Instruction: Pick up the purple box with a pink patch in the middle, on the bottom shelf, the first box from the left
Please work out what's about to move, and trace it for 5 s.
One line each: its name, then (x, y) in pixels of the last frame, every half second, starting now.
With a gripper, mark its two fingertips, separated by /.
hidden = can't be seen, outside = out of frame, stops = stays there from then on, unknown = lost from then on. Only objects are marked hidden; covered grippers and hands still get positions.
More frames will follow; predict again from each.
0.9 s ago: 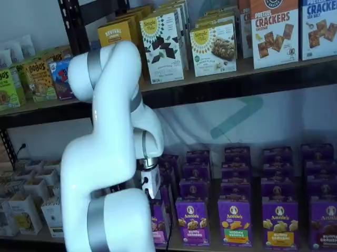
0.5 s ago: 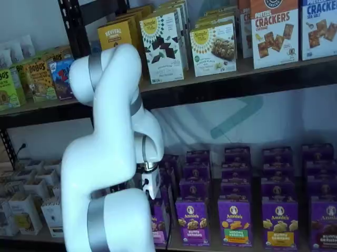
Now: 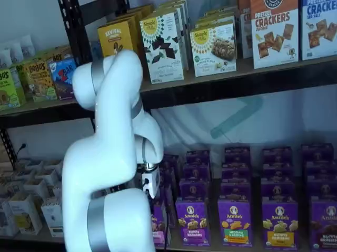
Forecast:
gripper: (152, 211)/(157, 195) (152, 209)/(158, 193) (153, 210)/(158, 195) (153, 216)/(159, 200) (153, 221)/(158, 205) (153, 221)/(157, 207) (153, 221)/(157, 209) (153, 219)/(156, 211) stops

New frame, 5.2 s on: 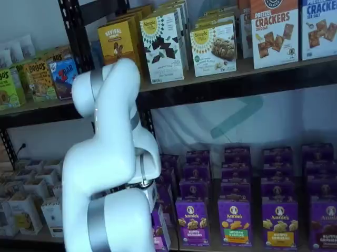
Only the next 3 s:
purple box with pink patch: (150, 228) (149, 229) (150, 228) (153, 225) (153, 216) (153, 207) (153, 202)
gripper: (152, 221)/(154, 214) (152, 221)/(154, 215) (153, 220)/(155, 213) (156, 218)/(158, 212) (156, 210)/(158, 204) (156, 199)/(158, 193) (154, 184)/(157, 178)

